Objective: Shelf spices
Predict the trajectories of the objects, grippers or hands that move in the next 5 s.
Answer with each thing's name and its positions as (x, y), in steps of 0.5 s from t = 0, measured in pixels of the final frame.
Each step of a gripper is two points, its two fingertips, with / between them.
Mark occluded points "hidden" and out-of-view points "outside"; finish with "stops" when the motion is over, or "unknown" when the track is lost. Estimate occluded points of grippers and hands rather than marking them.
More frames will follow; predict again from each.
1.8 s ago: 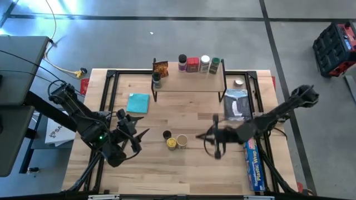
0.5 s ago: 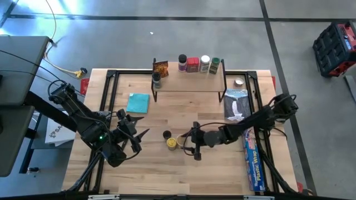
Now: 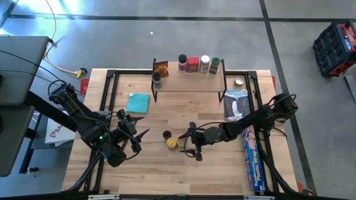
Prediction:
tan-lidded spice jar: (182, 142) (182, 142) (182, 142) (182, 142) (182, 142) (182, 142) (182, 142) (181, 133) (180, 94) (179, 76) (177, 76)
robot's right gripper: (179, 151)/(178, 139) (178, 146)/(177, 133) (180, 145)/(180, 130) (178, 146)/(178, 132) (177, 144)/(177, 130) (180, 150)/(179, 135) (178, 148)/(179, 136) (178, 143)/(178, 132) (175, 91)/(178, 80) (174, 74)/(177, 65) (172, 73)/(176, 65)

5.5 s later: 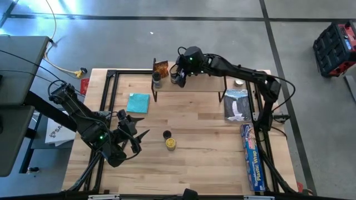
tan-lidded spice jar: (175, 77) (175, 75) (175, 74) (176, 82) (178, 107) (176, 112) (174, 108) (173, 109) stops
robot's right gripper: (171, 75)/(175, 66) (171, 73)/(176, 64) (171, 71)/(176, 62) (172, 81)/(175, 71) (175, 127)/(176, 117) (171, 111)/(174, 102) (169, 108)/(172, 99) (169, 112)/(171, 102) (165, 110)/(168, 100) (167, 113)/(169, 104) (167, 113)/(169, 101)

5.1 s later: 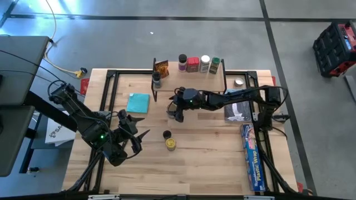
tan-lidded spice jar: (172, 111) (172, 112) (170, 109) (167, 106) (167, 106) (166, 104) (164, 102) (162, 99) (162, 98) (162, 94) (162, 94)
robot's right gripper: (166, 112)/(168, 100) (168, 112)/(170, 107) (169, 107)/(170, 104) (164, 100)/(165, 98) (165, 111)/(165, 109) (167, 112)/(169, 110) (165, 105)/(166, 103) (165, 108)/(166, 106) (160, 106)/(161, 104) (157, 101)/(158, 99) (157, 105)/(158, 102)

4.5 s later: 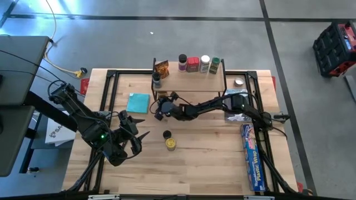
yellow-lidded spice jar: (171, 144) (171, 144) (171, 144) (171, 144) (171, 144) (171, 144) (171, 144) (171, 144) (171, 144) (172, 111) (173, 78)
robot's left gripper: (145, 120)/(150, 131) (145, 120)/(150, 131) (143, 124)/(148, 135) stops
robot's right gripper: (157, 101)/(158, 99) (157, 105)/(158, 102) (176, 112)/(178, 109) (193, 152)/(194, 148) (183, 153)/(186, 144) (173, 153)/(178, 139) (169, 148)/(173, 135) (167, 149)/(171, 137) (168, 146)/(171, 138) (166, 126)/(169, 118) (168, 73)/(172, 66)

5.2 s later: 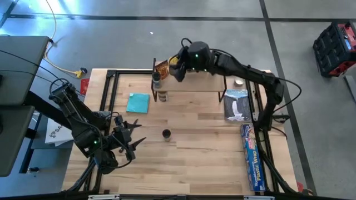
yellow-lidded spice jar: (174, 64) (173, 68) (173, 71) (174, 73) (176, 74) (178, 76) stops
robot's right gripper: (170, 65)/(174, 59) (169, 72)/(173, 66) (170, 74)/(174, 68) (173, 76)/(177, 69) (173, 76)/(178, 67) (176, 74)/(181, 64) (175, 74)/(180, 65) (173, 74)/(178, 64) (175, 76)/(179, 66) stops

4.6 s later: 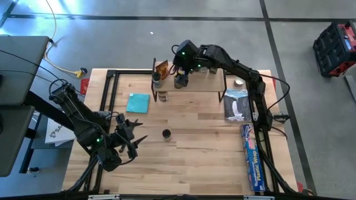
yellow-lidded spice jar: (179, 79) (179, 78) (176, 78) (176, 78) (176, 78) (177, 81) (203, 116) (213, 134) (219, 143) (220, 142) (220, 140)
robot's left gripper: (143, 124)/(147, 135) (143, 124)/(147, 135) (143, 124)/(147, 135) (143, 124)/(147, 135) (143, 124)/(147, 135) (143, 124)/(147, 135) (143, 124)/(147, 135) (142, 125)/(146, 136) (144, 122)/(148, 134) (178, 143)/(176, 155) (210, 139)/(207, 150)
robot's right gripper: (175, 77)/(179, 67) (176, 78)/(179, 68) (174, 74)/(176, 68) (173, 72)/(174, 68) (172, 78)/(173, 73) (173, 75)/(175, 70) (174, 80)/(176, 75) (190, 126)/(191, 120) (221, 163)/(222, 156) (234, 165)/(238, 155) (232, 170)/(237, 161)

